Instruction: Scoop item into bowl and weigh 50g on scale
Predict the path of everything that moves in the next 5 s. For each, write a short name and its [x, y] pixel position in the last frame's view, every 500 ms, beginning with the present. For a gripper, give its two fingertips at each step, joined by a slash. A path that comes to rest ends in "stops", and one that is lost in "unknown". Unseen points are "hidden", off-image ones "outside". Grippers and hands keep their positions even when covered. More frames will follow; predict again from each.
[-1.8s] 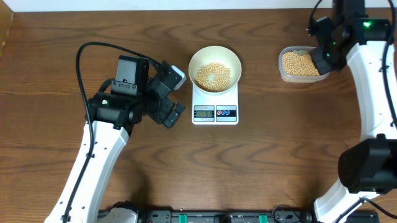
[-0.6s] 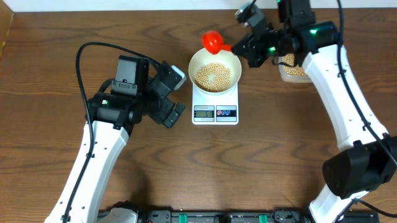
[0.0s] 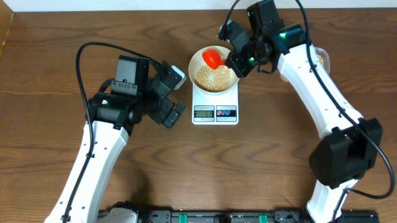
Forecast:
red measuring scoop: [216, 59] [220, 59] [222, 61] [222, 64] [221, 66] [216, 70] [215, 72] [217, 68] [219, 65] [218, 68] [217, 70]
robot's right gripper: [227, 63]/[227, 63] [231, 62]/[231, 62] [231, 63]/[231, 63] [230, 67]/[230, 67] [230, 68]/[230, 68] [225, 72]/[225, 72] [222, 74]/[222, 74] [218, 76]/[218, 76] [229, 68]/[229, 68] [230, 68]/[230, 68] [225, 73]/[225, 73]

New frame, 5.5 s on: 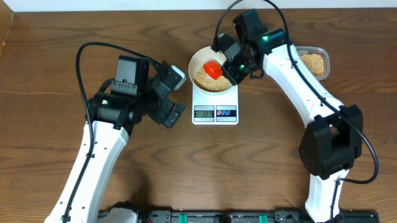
red measuring scoop: [216, 70] [213, 74] [215, 71] [217, 68] [219, 65] [226, 55] [252, 46] [308, 40] [319, 51] [317, 57] hidden
robot's right gripper: [224, 74]/[224, 74] [221, 76]/[221, 76] [217, 78]/[217, 78] [228, 69]/[228, 69] [232, 67]/[232, 67] [234, 64]/[234, 64] [264, 50]/[264, 50] [324, 50]/[324, 50] [326, 58]/[326, 58] [320, 64]/[320, 64] [316, 64]/[316, 64]

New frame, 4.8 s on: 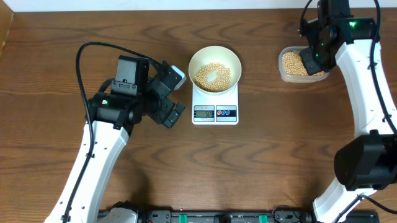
red measuring scoop: hidden [320, 61] [319, 68] [318, 71] stops
robot's right gripper: [315, 64]/[315, 64] [332, 63]/[333, 63] [323, 70]/[326, 74] [328, 63]/[345, 82] [346, 58]/[365, 77] [366, 56]/outside [376, 76]/outside [347, 102]/[394, 108] [328, 114]/[369, 120] [317, 117]/[353, 123] [303, 122]/[336, 125]

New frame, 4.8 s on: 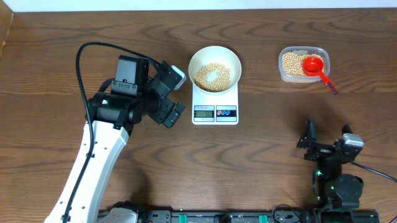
robot's left gripper: [158, 88]/[182, 109] [158, 88]/[182, 109] [158, 88]/[182, 109] [158, 88]/[182, 109] [158, 88]/[182, 109] [145, 90]/[174, 114] [104, 105]/[141, 115] [92, 130]/[127, 127] [95, 134]/[129, 130] stops
robot's right gripper: [309, 120]/[342, 126] [301, 122]/[335, 125] stops

